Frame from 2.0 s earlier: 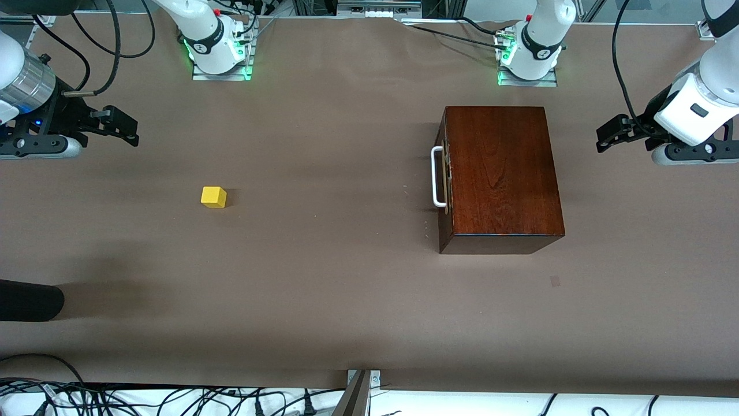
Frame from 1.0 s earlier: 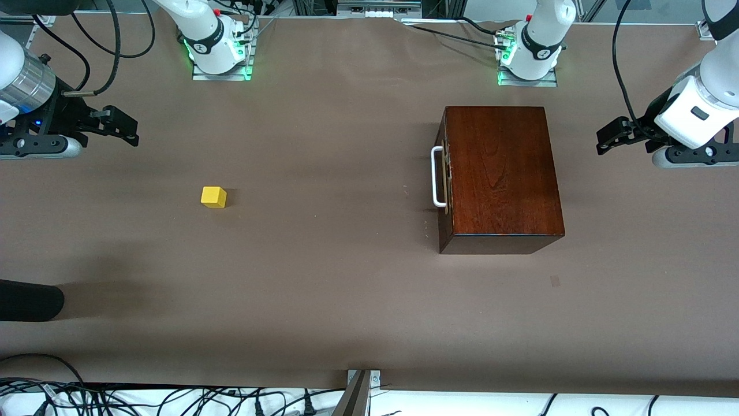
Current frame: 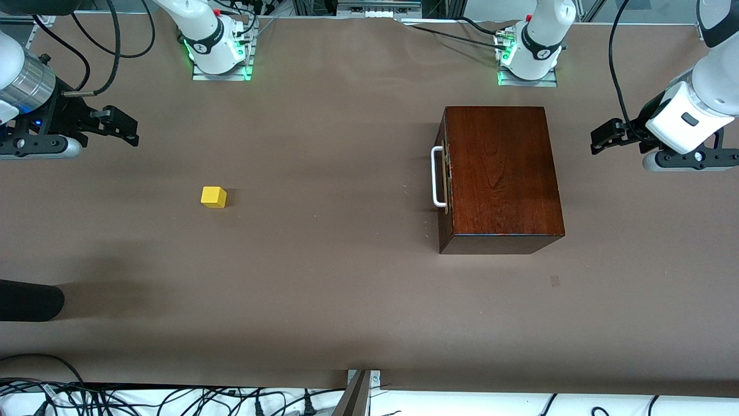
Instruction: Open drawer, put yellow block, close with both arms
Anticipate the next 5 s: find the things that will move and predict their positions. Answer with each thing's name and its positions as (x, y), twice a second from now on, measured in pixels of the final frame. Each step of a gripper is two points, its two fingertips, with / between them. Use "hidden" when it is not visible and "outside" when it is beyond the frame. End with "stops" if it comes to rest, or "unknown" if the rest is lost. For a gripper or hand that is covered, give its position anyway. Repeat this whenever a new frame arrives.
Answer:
robot's left gripper: (594, 149)/(639, 148) (570, 147)/(615, 152) (505, 150)/(548, 157) (448, 168)/(489, 172) (407, 165)/(445, 166) (393, 170)/(428, 172) (404, 165)/(437, 167) (409, 168)/(441, 168) (406, 169)/(438, 169) stops
robot's right gripper: (88, 143)/(134, 142) (88, 143)/(134, 142) (88, 143)/(134, 142) (88, 143)/(134, 142) (88, 143)/(134, 142) (88, 143)/(134, 142) (88, 143)/(134, 142) (88, 143)/(134, 142) (88, 144)/(134, 143) (98, 155)/(142, 154) (103, 159)/(147, 158)

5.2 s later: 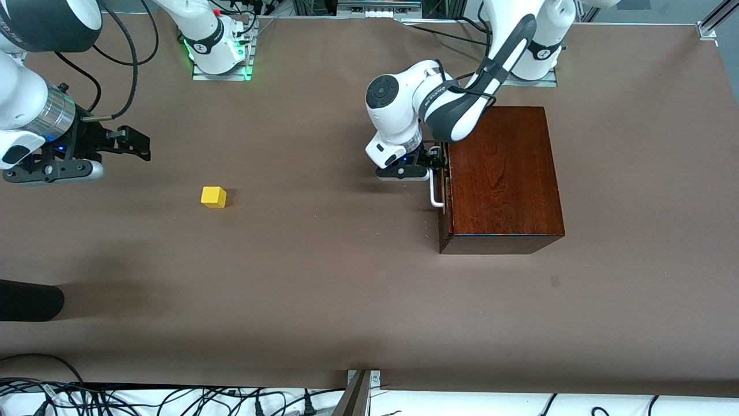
yellow block: (214, 198) (214, 198) (214, 198) (214, 198) (214, 198) (214, 198) (214, 198) (217, 199) (232, 196) (298, 171) (365, 147)
wooden drawer with white handle: (492, 179) (479, 179) (465, 179) (453, 179) stops
robot's left gripper: (402, 171)/(433, 171) (396, 173)/(427, 172) (374, 175)/(405, 174) (360, 173)/(391, 173) (357, 177)/(390, 176) (373, 173)/(408, 169) (433, 176)/(473, 178) (501, 165)/(546, 175) (558, 146)/(599, 157) (570, 141)/(612, 152) (575, 147)/(616, 157)
robot's right gripper: (102, 160)/(147, 157) (117, 164)/(159, 159) (146, 184)/(184, 180) (172, 192)/(205, 192) (182, 195)/(213, 197) (193, 201)/(222, 204) (198, 199)/(224, 201) (205, 198)/(222, 199) (216, 201)/(234, 198) (270, 183)/(288, 174) (350, 151)/(364, 136)

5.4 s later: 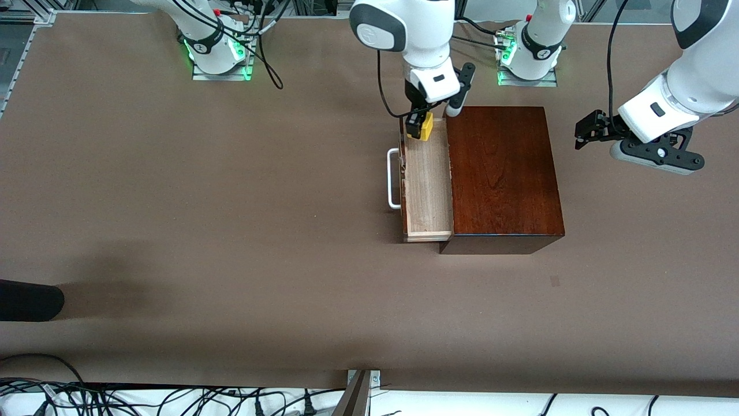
yellow block: (423, 126) (422, 136) (421, 146) (420, 155) (418, 158) stops
robot's left gripper: (579, 145)/(622, 155) (578, 145)/(621, 156) (578, 145)/(622, 156) (578, 145)/(622, 156) (578, 145)/(622, 156) (578, 145)/(621, 156) (578, 146)/(621, 156) (578, 146)/(621, 157) (578, 146)/(621, 157) (556, 127)/(598, 143) (480, 88)/(513, 114)
robot's right gripper: (415, 137)/(422, 121) (416, 145)/(418, 129) (416, 155)/(417, 138) (422, 166)/(422, 149) (419, 170)/(418, 153) (418, 172)/(417, 156) (415, 175)/(415, 146) (389, 154)/(400, 122) (238, 171)/(276, 138) (140, 142)/(192, 118) (105, 126)/(156, 110)

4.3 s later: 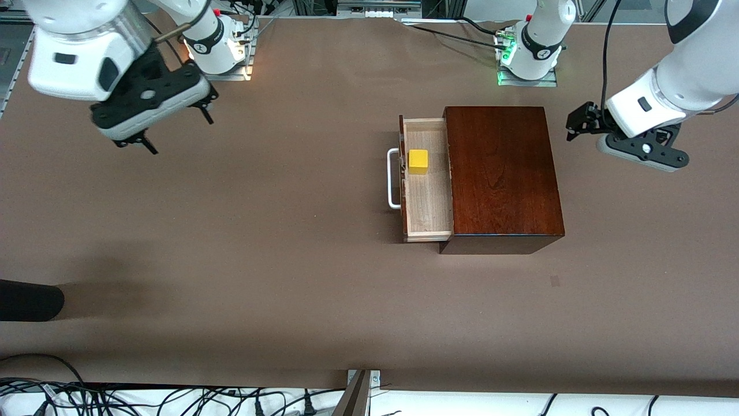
wooden drawer with white handle: (450, 179) (450, 179) (450, 179) (450, 179) (450, 179) (450, 179) (465, 179) (481, 179) (490, 179) stops
robot's left gripper: (569, 135)/(612, 149) (509, 103)/(545, 125) (419, 99)/(445, 130) (364, 112)/(373, 146) (370, 143)/(367, 172) (389, 153)/(386, 182) (405, 152)/(401, 181) (423, 151)/(421, 182) (428, 151)/(426, 182) stops
robot's right gripper: (155, 149)/(206, 122) (117, 126)/(168, 108) (80, 133)/(126, 123) (72, 138)/(118, 130) (64, 139)/(111, 132) stops

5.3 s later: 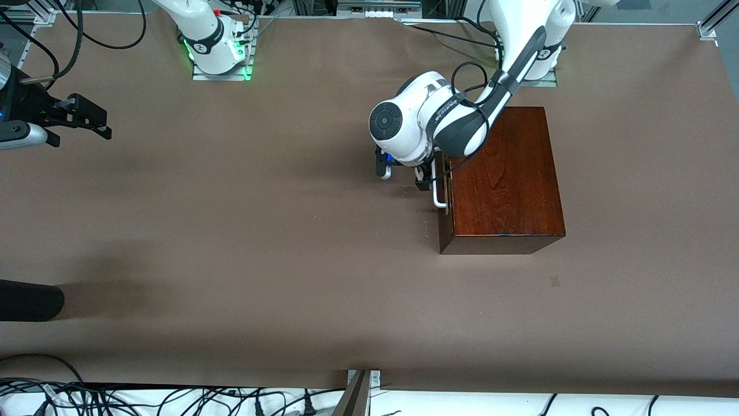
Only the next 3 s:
robot's left gripper: (431, 151)/(431, 182) (422, 150)/(432, 181) (444, 152)/(470, 181) (480, 152)/(519, 173) (548, 161)/(596, 167) (598, 157)/(644, 163) (605, 147)/(650, 152)

